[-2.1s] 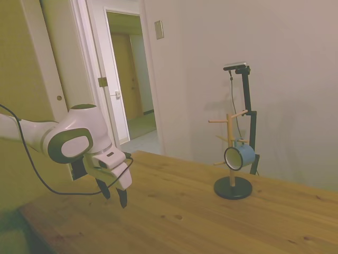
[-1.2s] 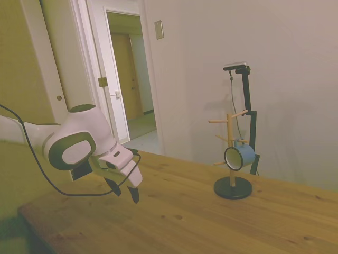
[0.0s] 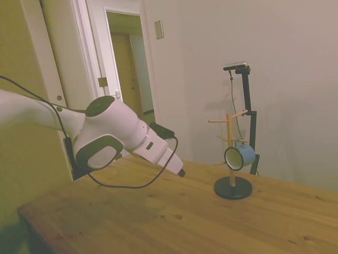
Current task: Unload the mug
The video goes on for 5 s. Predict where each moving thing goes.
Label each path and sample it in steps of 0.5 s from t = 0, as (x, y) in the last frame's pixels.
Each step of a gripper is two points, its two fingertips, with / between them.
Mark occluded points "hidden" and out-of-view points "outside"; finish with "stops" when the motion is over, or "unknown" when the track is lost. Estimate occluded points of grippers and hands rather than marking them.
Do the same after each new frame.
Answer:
gripper: (182, 175)/(167, 165) (203, 158)/(187, 149) (220, 158)/(203, 147) (230, 157)/(214, 145) (241, 162)/(224, 150) (242, 153)/(224, 143) (235, 162)/(218, 152) (244, 172)/(227, 161) (249, 170)/(231, 159) (251, 164)/(234, 154) (255, 166)/(237, 155)

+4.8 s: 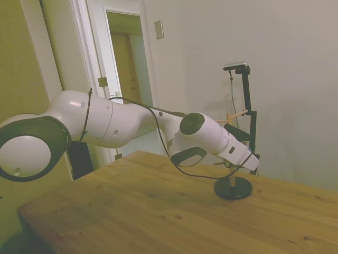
blue enamel mug: (239, 155) (240, 155) (240, 155) (240, 154) (243, 154) (249, 158) (256, 170) (262, 182) hidden hidden hidden
gripper: (254, 166)/(237, 155) (254, 165)/(239, 156) (251, 163)/(244, 159) (250, 161)/(249, 160) (254, 161)/(254, 161) (261, 163)/(261, 163) (269, 168)/(269, 168) (273, 191)/(273, 191) (256, 184)/(256, 184) (215, 192)/(215, 192) (174, 199)/(174, 199)

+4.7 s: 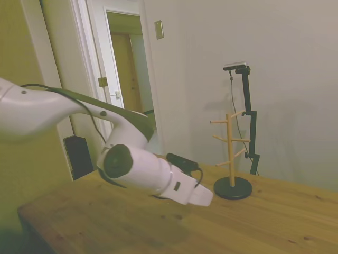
blue enamel mug: hidden hidden (145, 212) (138, 208) (136, 209) (142, 205) (149, 207) (152, 209) stops
gripper: (195, 193)/(195, 193) (166, 208)/(166, 208) (156, 217)/(156, 217) (148, 216)/(148, 216) (142, 217)/(142, 217) (150, 211)/(150, 211) (159, 212)/(159, 212) (160, 212)/(160, 212) (163, 209)/(160, 207) (169, 212)/(160, 206) (168, 213)/(152, 204)

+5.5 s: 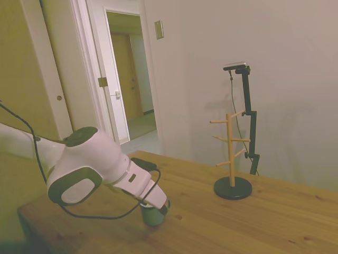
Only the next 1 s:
gripper: (165, 213)/(148, 203) (166, 210)/(146, 201) (155, 235)/(134, 226)

